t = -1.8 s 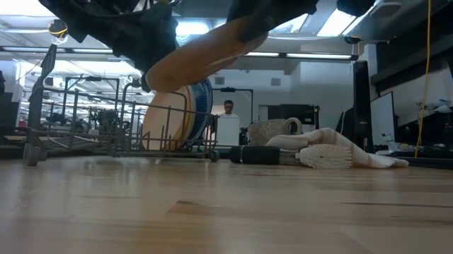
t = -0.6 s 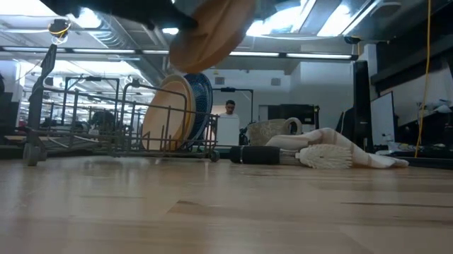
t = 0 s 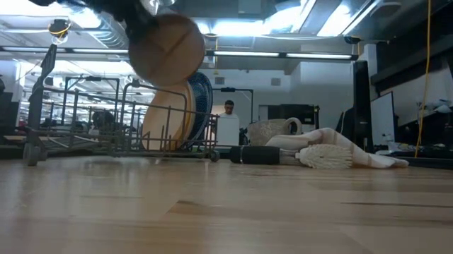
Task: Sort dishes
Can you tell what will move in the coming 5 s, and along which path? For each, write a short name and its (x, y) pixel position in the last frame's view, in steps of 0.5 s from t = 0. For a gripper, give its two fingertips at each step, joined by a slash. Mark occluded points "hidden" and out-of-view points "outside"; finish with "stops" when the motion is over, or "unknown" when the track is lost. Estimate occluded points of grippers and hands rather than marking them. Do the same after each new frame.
orange divided plate: (167, 50) (162, 60) (158, 74) (157, 78) (155, 81) (153, 83) (153, 84) (156, 83) (161, 81) stops
gray wire dish rack: (122, 116) (123, 116) (123, 116) (123, 116) (123, 116) (123, 116) (125, 116) (130, 115) (128, 109) (118, 104) (112, 105)
peach round plate: (168, 114) (168, 114) (168, 114) (168, 114) (168, 114) (168, 114) (171, 114) (182, 114) (185, 113) (179, 111) (176, 112)
blue patterned plate: (187, 111) (185, 113) (185, 113) (185, 113) (185, 113) (185, 113) (188, 113) (198, 113) (201, 112) (195, 110) (192, 111)
robot's left gripper: (156, 20)/(157, 21) (158, 30)/(158, 30) (162, 45)/(162, 45) (161, 46)/(161, 46) (160, 51)/(160, 51) (160, 53)/(160, 53) (160, 52)/(160, 53) (164, 50)/(164, 50) (168, 46)/(168, 46) (171, 41)/(171, 41) (171, 44)/(171, 44)
robot's right gripper: outside outside (240, 9)/(234, 6) (174, 52)/(170, 46) (164, 94)/(159, 85) (158, 104)/(153, 94) (157, 103)/(156, 102) (174, 114)/(173, 113) (182, 108)/(181, 108) (181, 99)/(180, 98) (181, 98)/(180, 97)

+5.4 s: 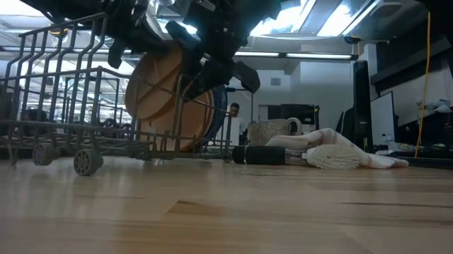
orange divided plate: (156, 80) (156, 80) (156, 80) (156, 90) (163, 95) (155, 105) (153, 106) (149, 109) stops
gray wire dish rack: (111, 107) (111, 107) (112, 107) (112, 107) (113, 107) (103, 107) stops
peach round plate: (176, 112) (176, 112) (176, 112) (176, 112) (178, 111) (168, 110) stops
blue patterned plate: (193, 111) (193, 111) (193, 111) (193, 111) (195, 111) (184, 110) stops
robot's left gripper: (169, 50)/(169, 50) (169, 49)/(169, 49) (166, 46)/(166, 46) (169, 52)/(169, 52) (179, 56)/(179, 56) (173, 68)/(173, 68) (175, 65)/(175, 66) (169, 74)/(169, 74) (170, 72)/(167, 79) (171, 60)/(170, 69) (154, 14)/(155, 19)
robot's right gripper: (184, 100)/(176, 94) (186, 96)/(175, 86) (211, 98)/(200, 90) (216, 82)/(205, 74) (221, 85)/(210, 77) (225, 87)/(213, 80) (225, 87)/(213, 80) (225, 87)/(213, 80) (224, 87)/(213, 80) (224, 87)/(213, 80) (239, 53)/(229, 47)

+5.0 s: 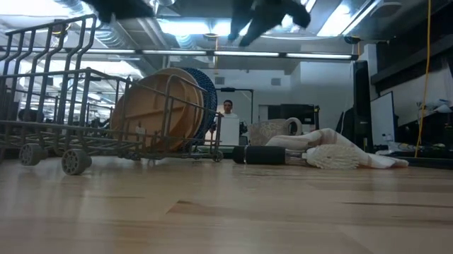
orange divided plate: (149, 112) (149, 112) (149, 112) (152, 113) (155, 114) (161, 115) (166, 116) stops
gray wire dish rack: (101, 107) (101, 107) (102, 107) (105, 108) (109, 109) (115, 111) (122, 113) stops
peach round plate: (166, 110) (166, 110) (166, 110) (168, 110) (172, 111) (177, 112) (181, 113) stops
blue patterned plate: (182, 110) (182, 110) (182, 110) (184, 110) (187, 111) (191, 111) (195, 112) stops
robot's left gripper: (154, 14)/(155, 19) outside outside outside outside (109, 11)/(95, 6) (122, 25)/(115, 22) (121, 24)/(114, 22) (109, 14)/(99, 8) (95, 5)/outside (100, 18)/(84, 10)
robot's right gripper: (239, 53)/(229, 47) outside (283, 25)/(279, 23) (289, 53)/(285, 51) (290, 56)/(286, 54) (288, 51)/(284, 50) (288, 51)/(284, 49) (291, 56)/(287, 55) (302, 78)/(296, 76) (310, 64)/(305, 63) (330, 60)/(325, 59)

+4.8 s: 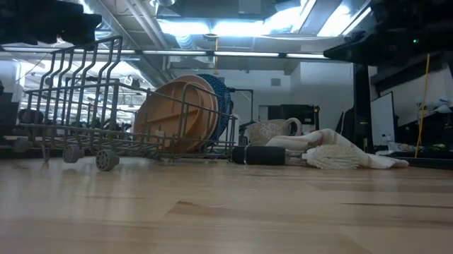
robot's left gripper: (99, 20)/(83, 12) (100, 20)/(84, 12) (100, 38)/(84, 31) stops
robot's right gripper: (324, 56)/(320, 55) (333, 74)/(328, 72) (339, 91)/(333, 88) (342, 97)/(336, 94) stops

